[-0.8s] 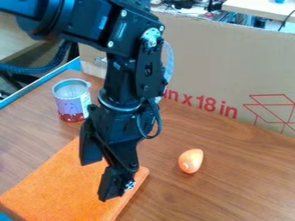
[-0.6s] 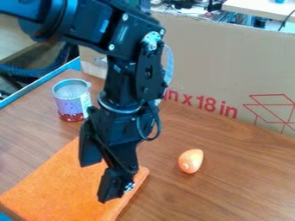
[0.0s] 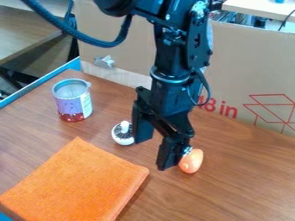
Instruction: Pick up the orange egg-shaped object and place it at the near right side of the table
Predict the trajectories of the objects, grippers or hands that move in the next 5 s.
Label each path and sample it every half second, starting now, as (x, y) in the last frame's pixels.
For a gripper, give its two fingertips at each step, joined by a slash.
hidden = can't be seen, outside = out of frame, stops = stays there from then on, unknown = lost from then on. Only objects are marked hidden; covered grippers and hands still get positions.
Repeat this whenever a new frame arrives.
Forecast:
orange egg-shaped object: (191, 161) (191, 161) (191, 161) (191, 161) (196, 166) (202, 171) hidden hidden hidden hidden hidden
black robot gripper: (144, 140)/(167, 167) (167, 144)/(191, 166) (173, 152)/(195, 170) (179, 160)/(200, 175) (186, 167)/(207, 184) (192, 172)/(214, 192) outside outside outside outside outside

